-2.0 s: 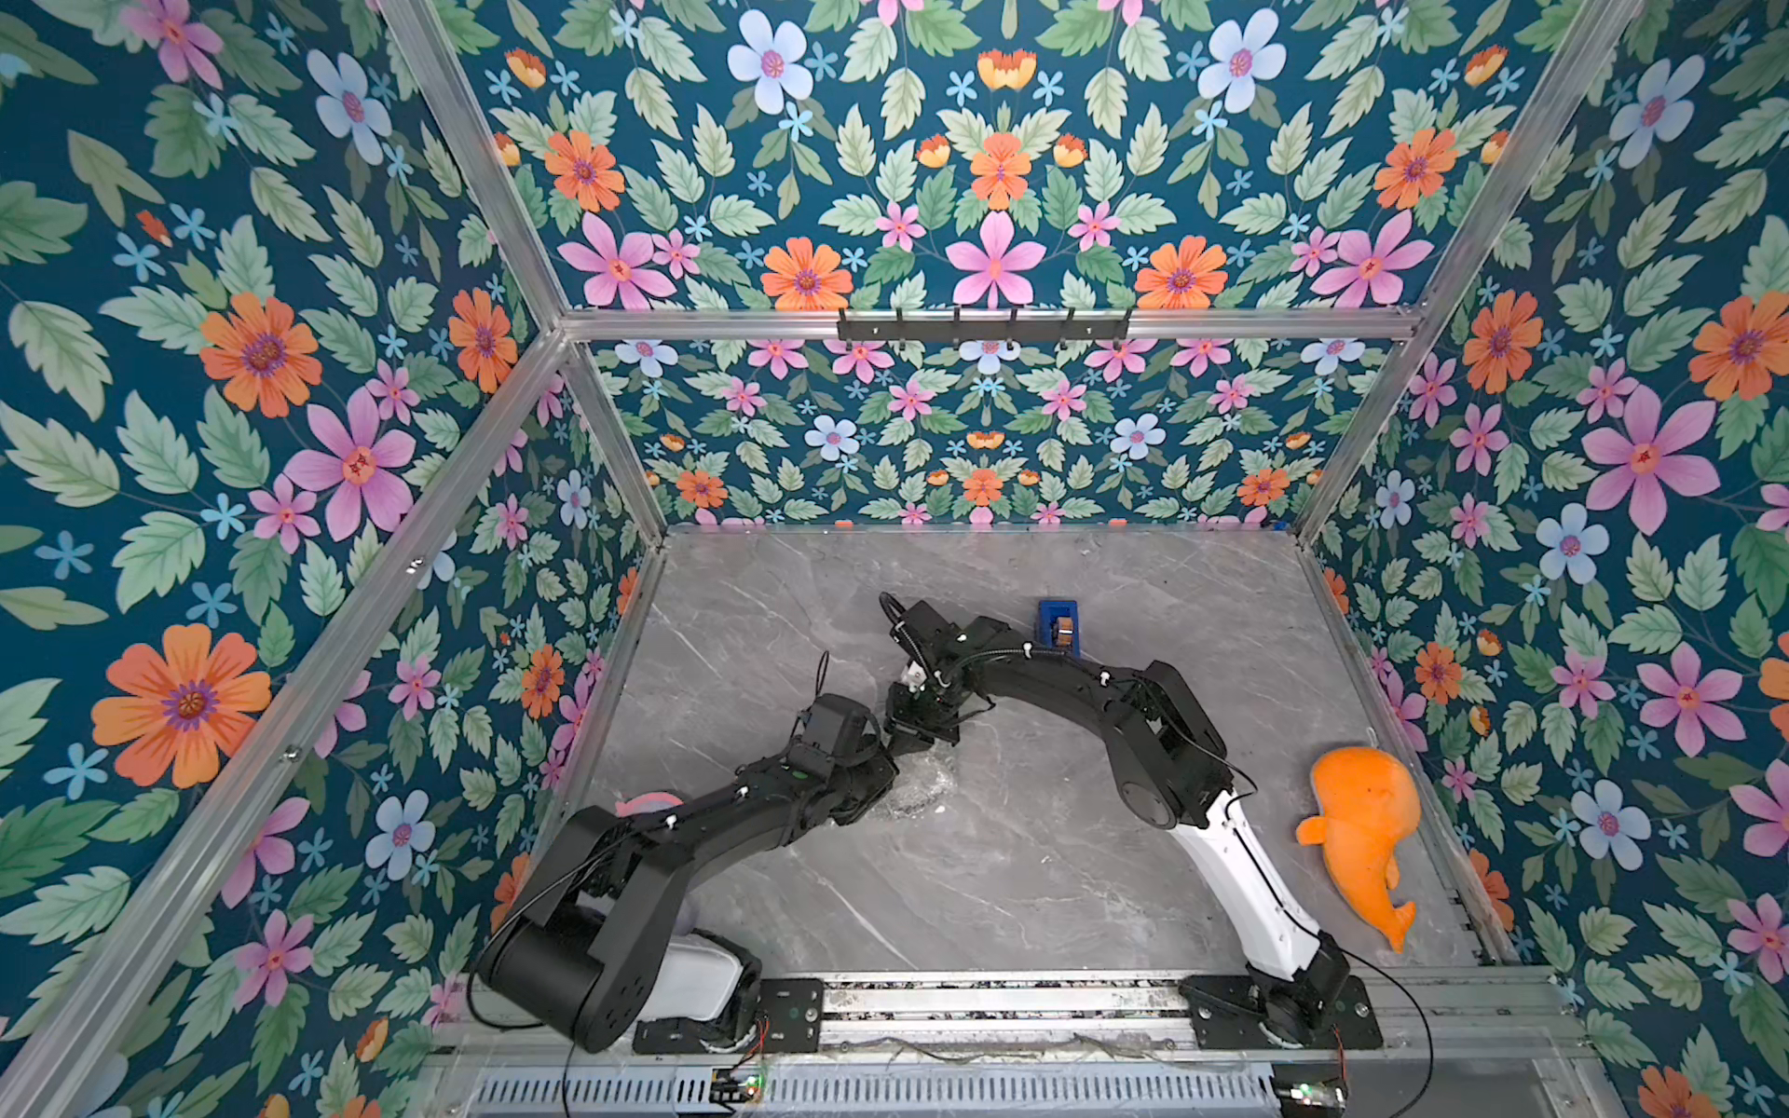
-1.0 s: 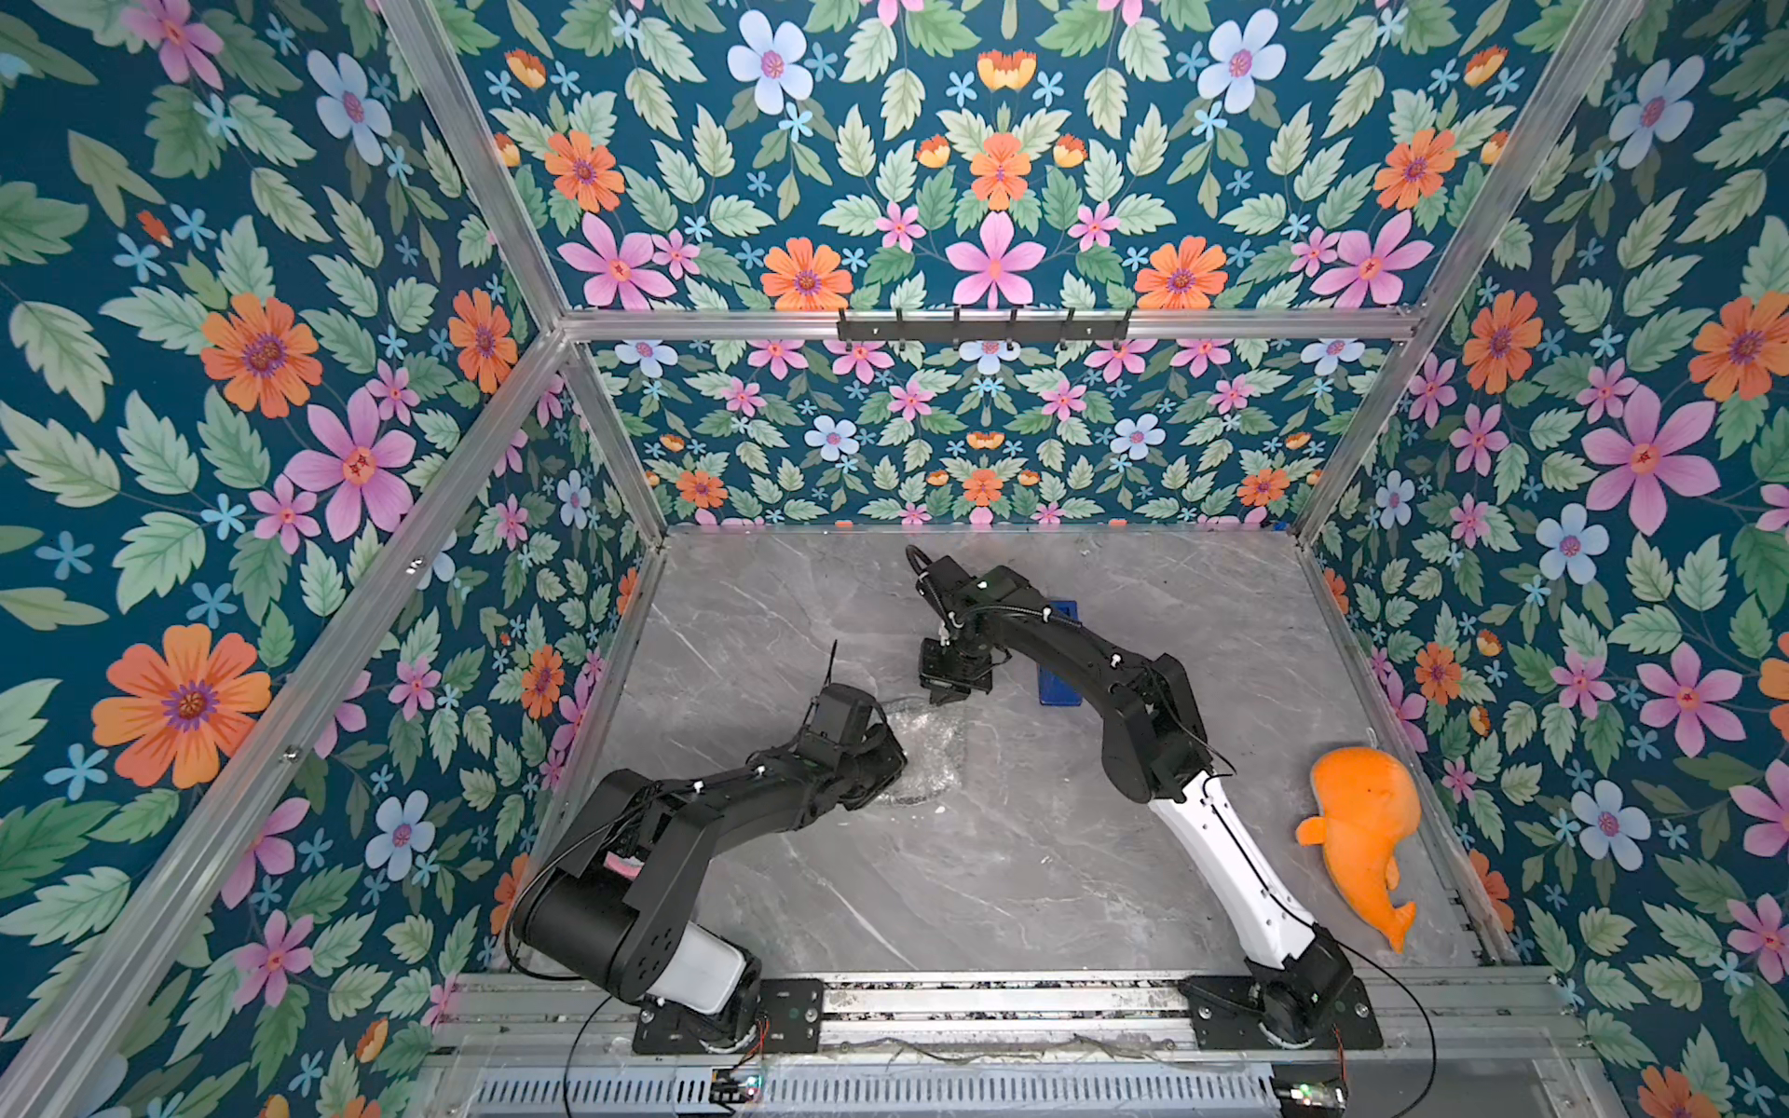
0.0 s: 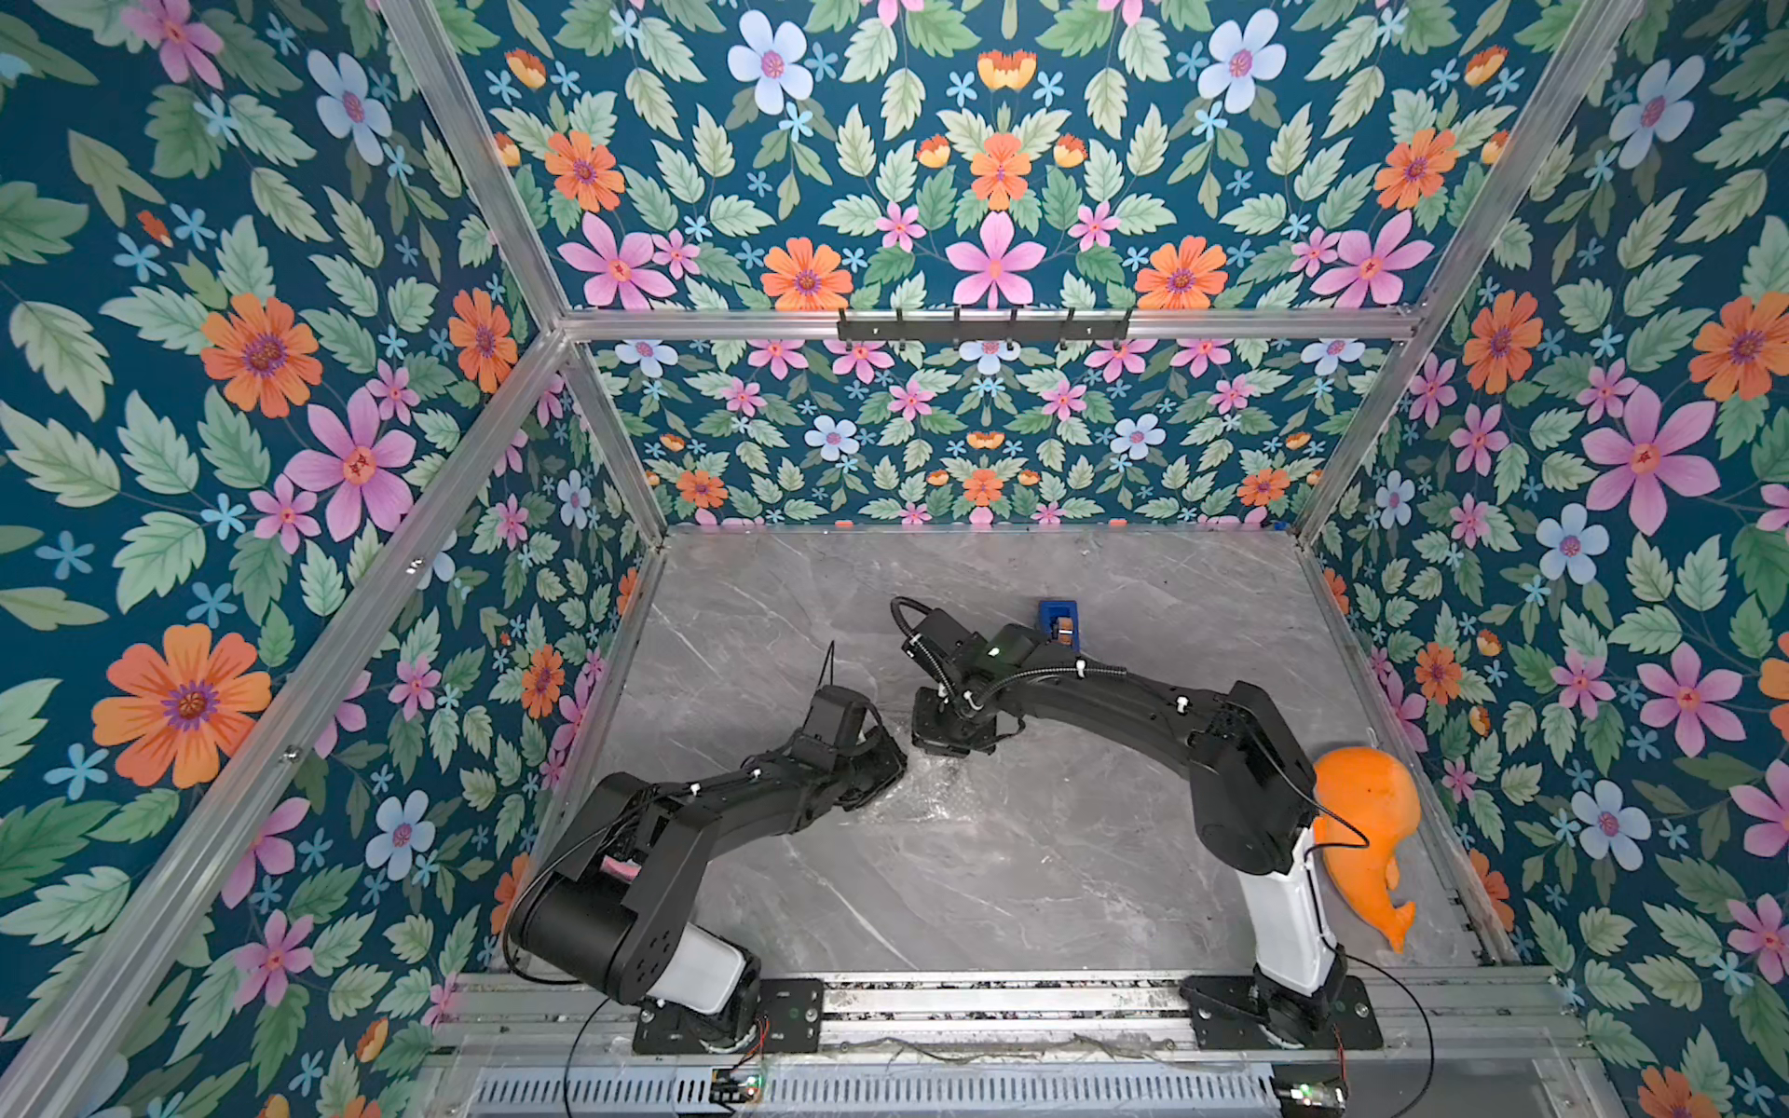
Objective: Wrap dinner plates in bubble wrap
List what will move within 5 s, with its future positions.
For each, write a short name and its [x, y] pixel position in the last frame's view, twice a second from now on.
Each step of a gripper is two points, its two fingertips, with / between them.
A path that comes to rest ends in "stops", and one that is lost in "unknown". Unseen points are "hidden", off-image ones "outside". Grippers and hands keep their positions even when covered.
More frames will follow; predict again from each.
robot's right gripper: [927, 749]/[931, 750] [912, 762]/[912, 762] [932, 753]/[932, 753] [933, 799]/[933, 799] [940, 809]/[940, 809] [928, 780]/[930, 781] [966, 766]/[967, 767] [965, 774]/[965, 774] [993, 700]/[1019, 710] [1067, 641]/[1076, 649] [1067, 639]/[1076, 647]

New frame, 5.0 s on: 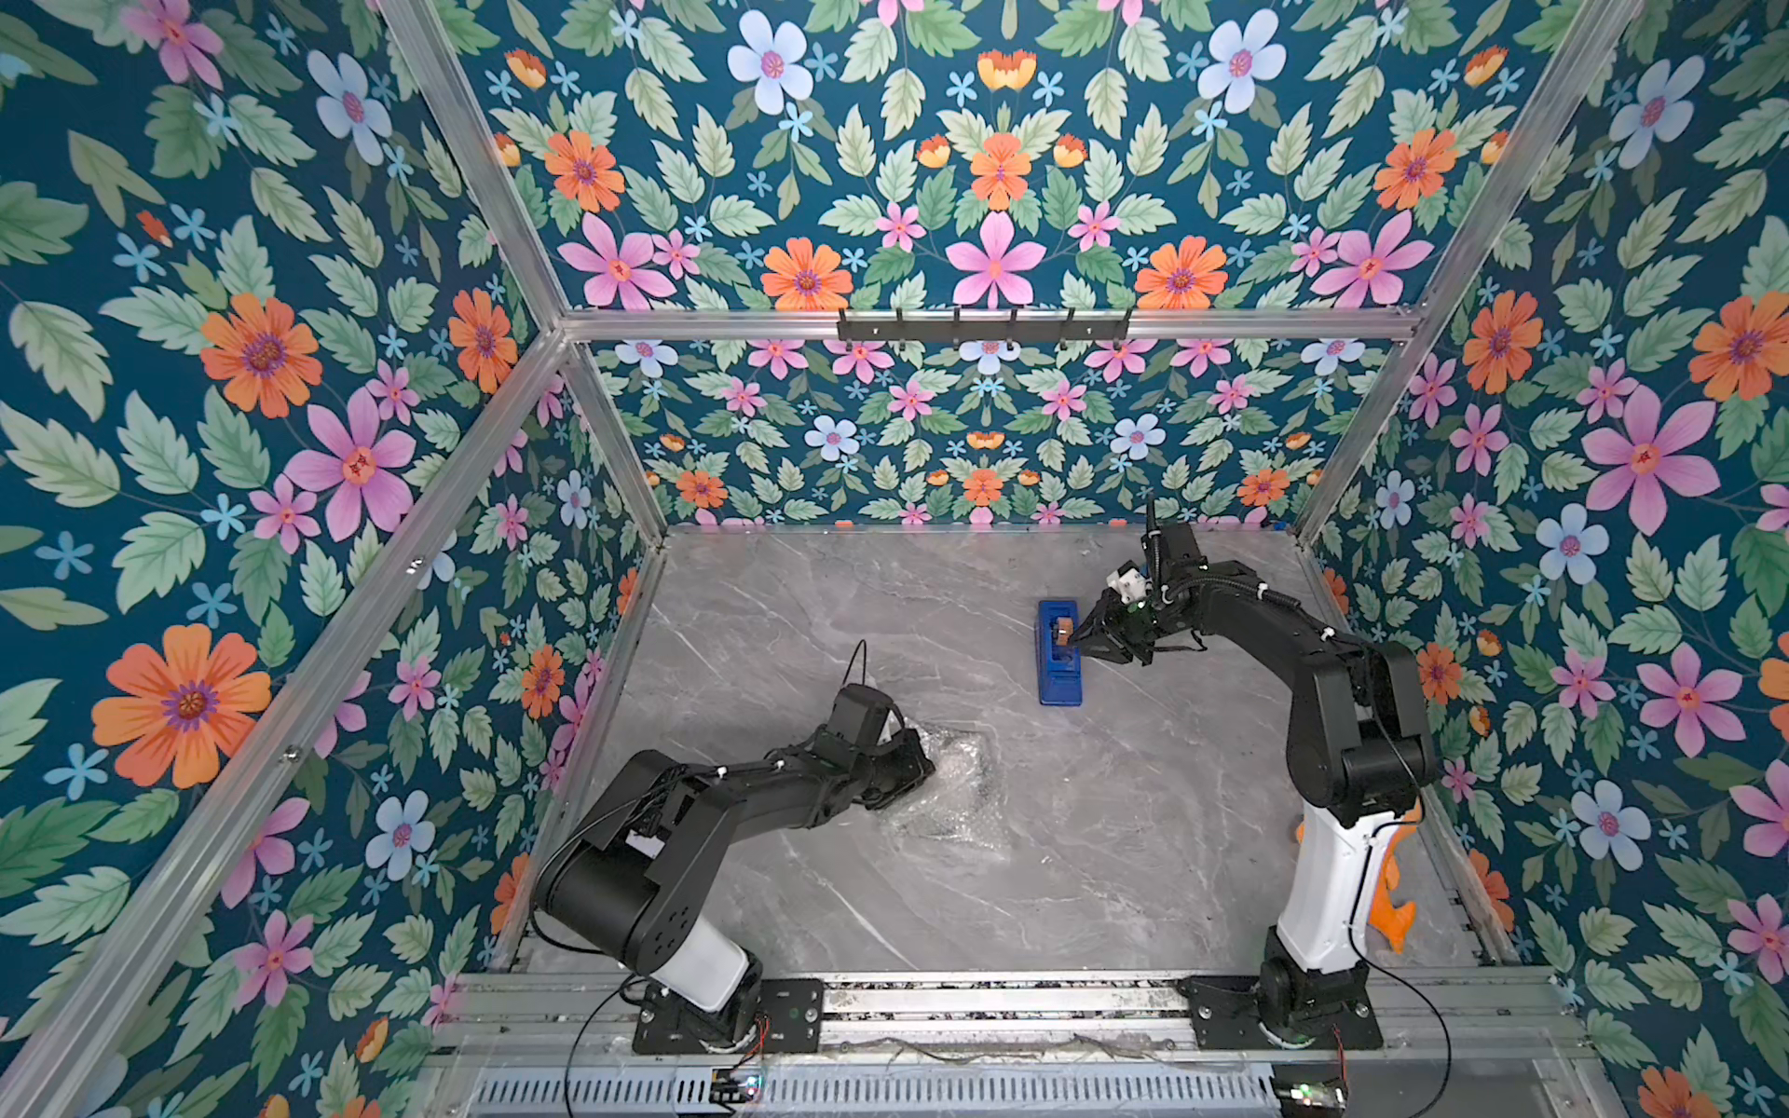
piece of clear tape: [1059, 668] [1059, 668] [1059, 668] [1059, 668] [1059, 668] [1059, 668] [1059, 668] [1057, 648] [1057, 676] [1059, 698] [1068, 721]
robot's right gripper: [1068, 640]/[1078, 648] [1065, 652]/[1073, 659] [1065, 659]/[1065, 659] [1070, 653]/[1077, 660] [1068, 652]/[1074, 660] [1062, 649]/[1067, 654] [1062, 656]/[1064, 659] [1057, 634]/[1058, 634] [1056, 672]/[1056, 673] [1062, 700]/[1062, 700] [1071, 720]/[1071, 720]

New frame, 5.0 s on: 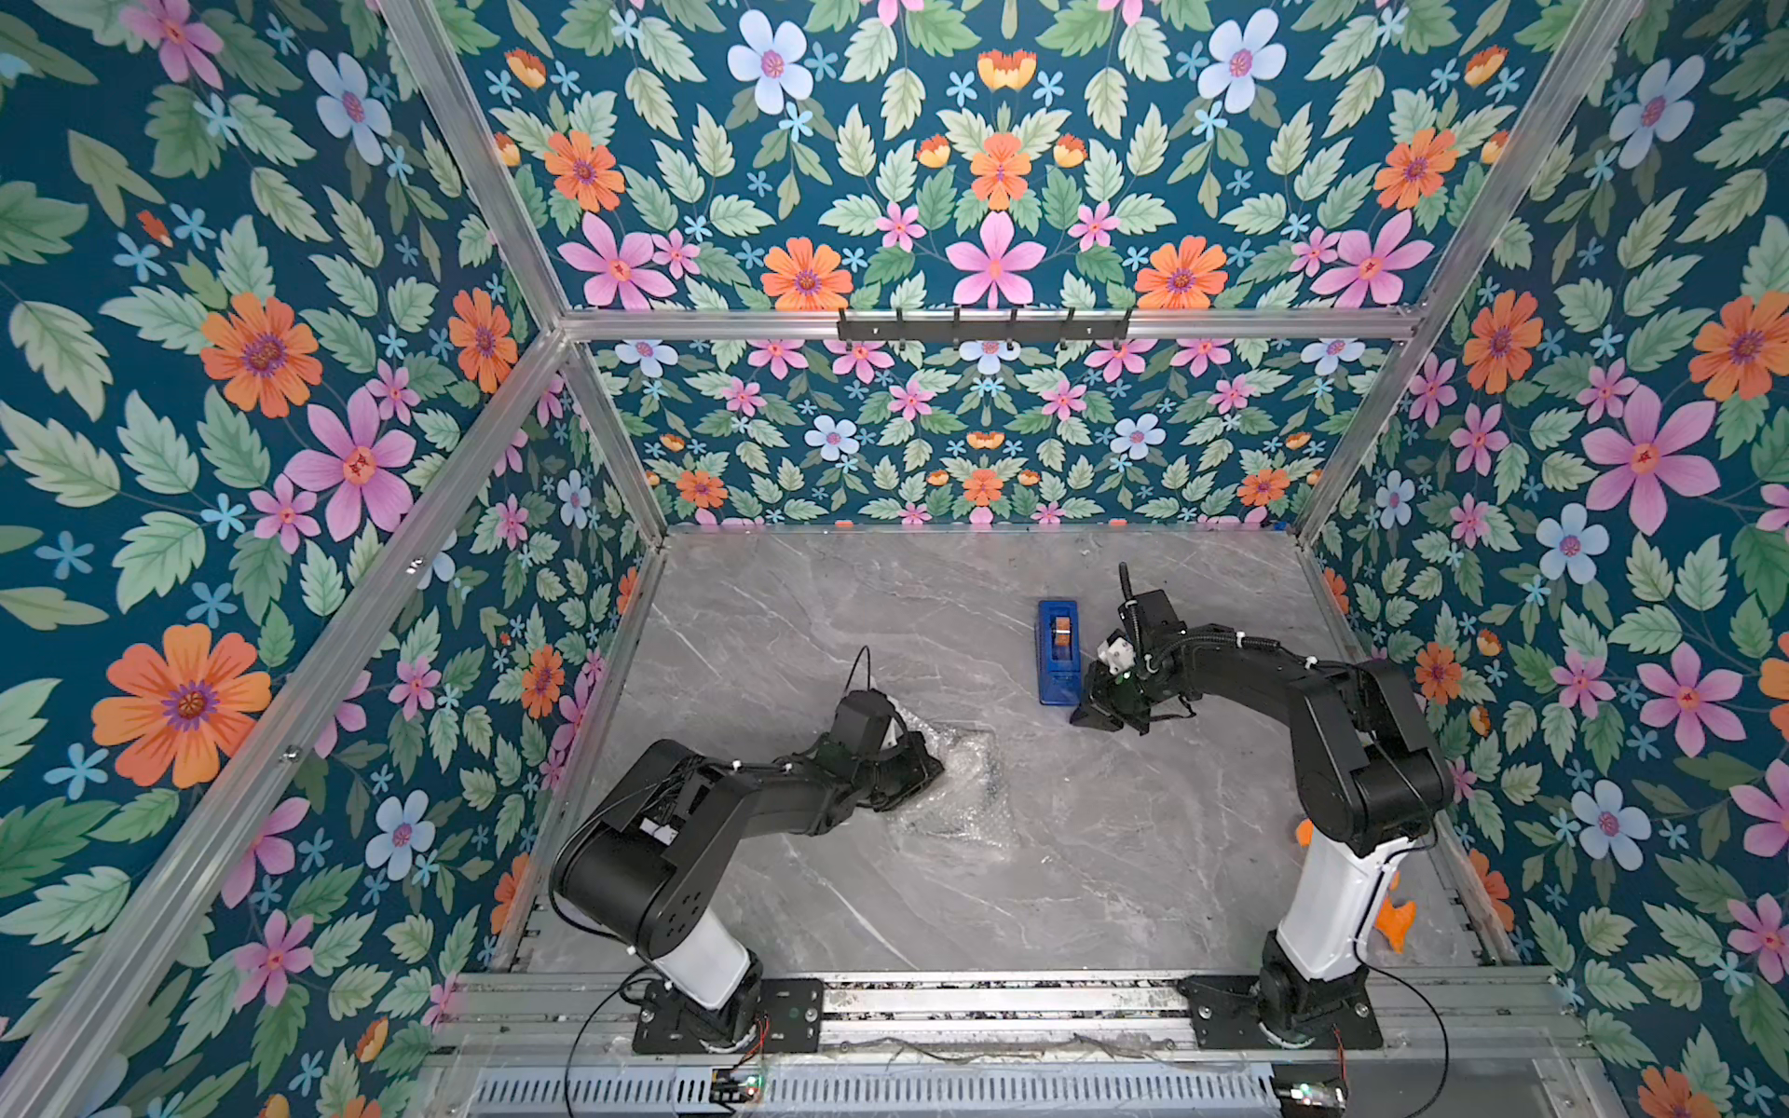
piece of clear tape: [1068, 721] [1051, 732] [964, 755] [962, 776] stops
robot's left gripper: [941, 768]/[941, 768] [941, 768]/[941, 768] [941, 769]/[941, 769] [941, 768]/[941, 768] [942, 773]/[942, 773] [944, 774]/[944, 774] [944, 774]/[944, 774] [945, 774]/[945, 774] [945, 774]/[945, 774] [945, 774]/[945, 774] [948, 721]/[960, 715]
robot's right gripper: [1071, 720]/[1071, 720] [1055, 730]/[1055, 730] [965, 750]/[965, 750] [967, 778]/[967, 778] [962, 756]/[992, 768] [966, 762]/[974, 765] [972, 783]/[972, 783] [972, 760]/[972, 760] [969, 726]/[973, 727] [970, 740]/[973, 742] [963, 702]/[976, 707]

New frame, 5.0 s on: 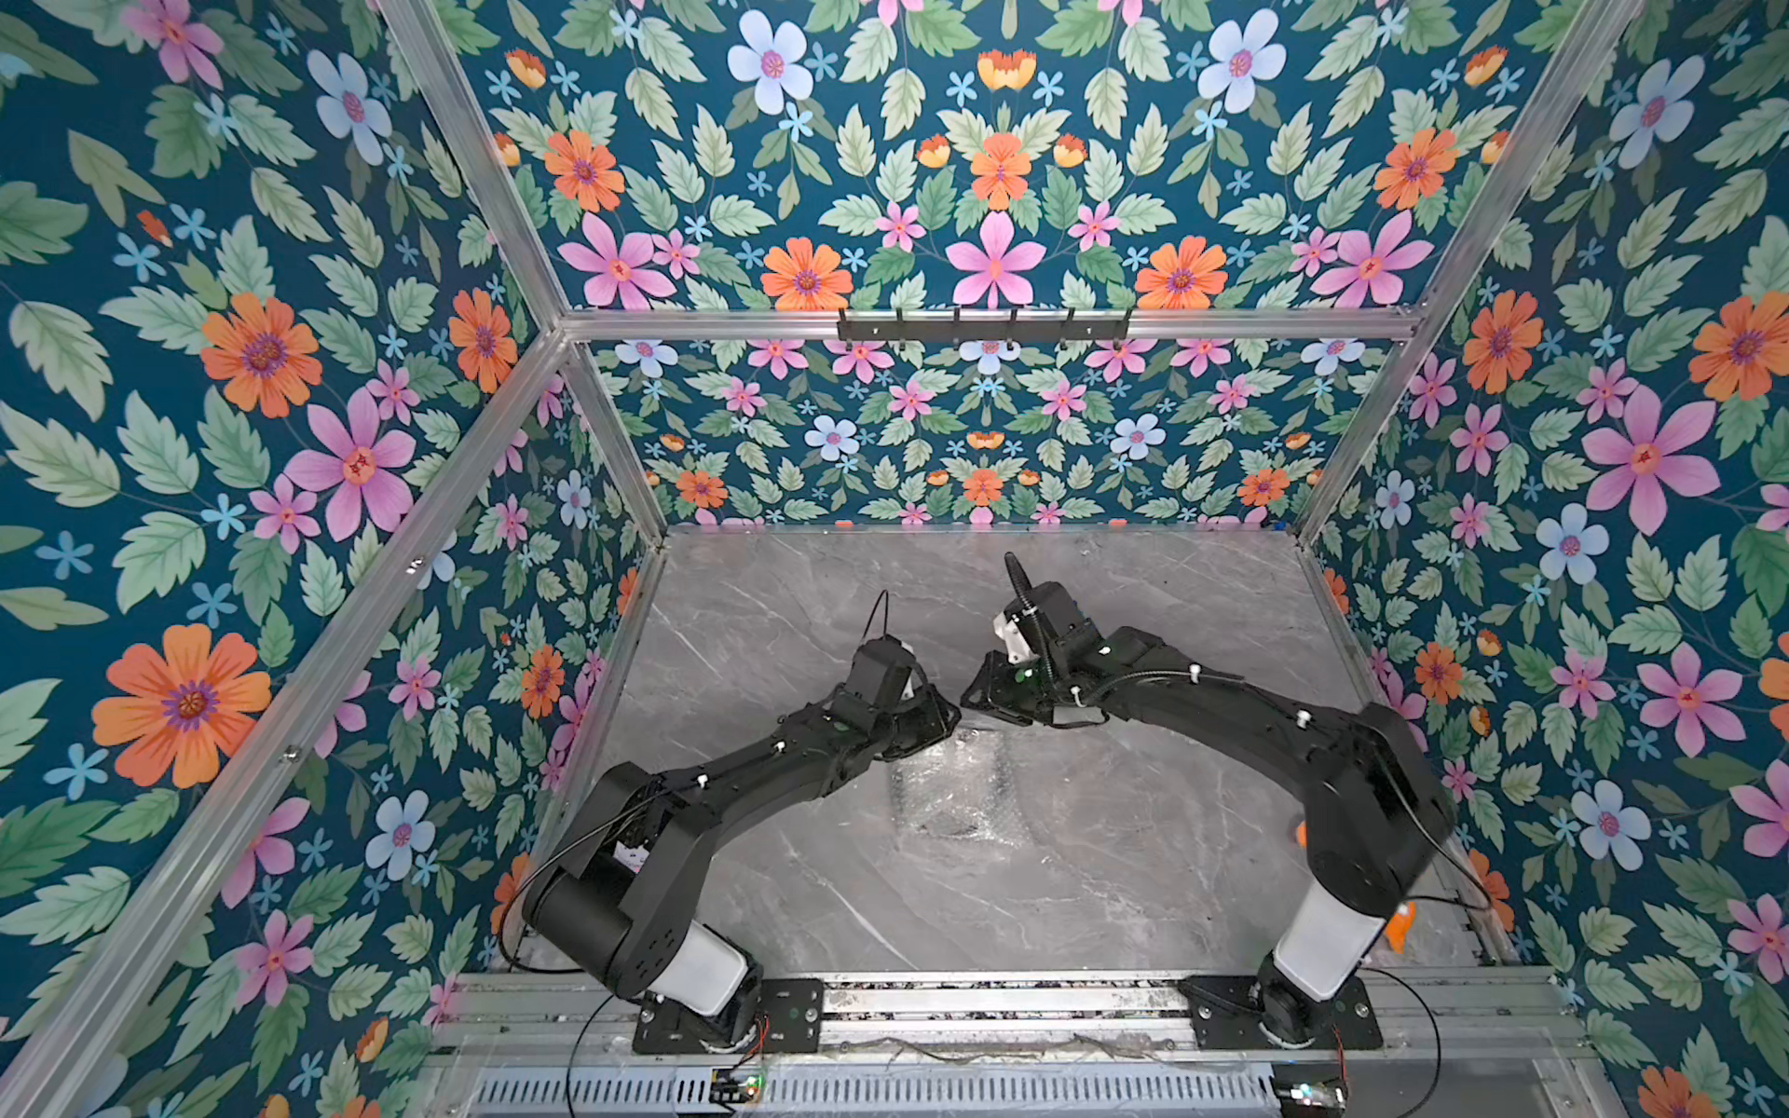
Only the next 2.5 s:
robot's left gripper: [948, 721]/[960, 715] [889, 637]/[919, 628] [706, 661]/[754, 647] [690, 702]/[755, 685] [696, 684]/[763, 671] [697, 684]/[764, 671]
robot's right gripper: [963, 702]/[976, 707] [1134, 717]/[1176, 730] [1294, 765]/[1351, 794] [1232, 694]/[1284, 710] [1199, 686]/[1263, 697] [1200, 683]/[1263, 693]

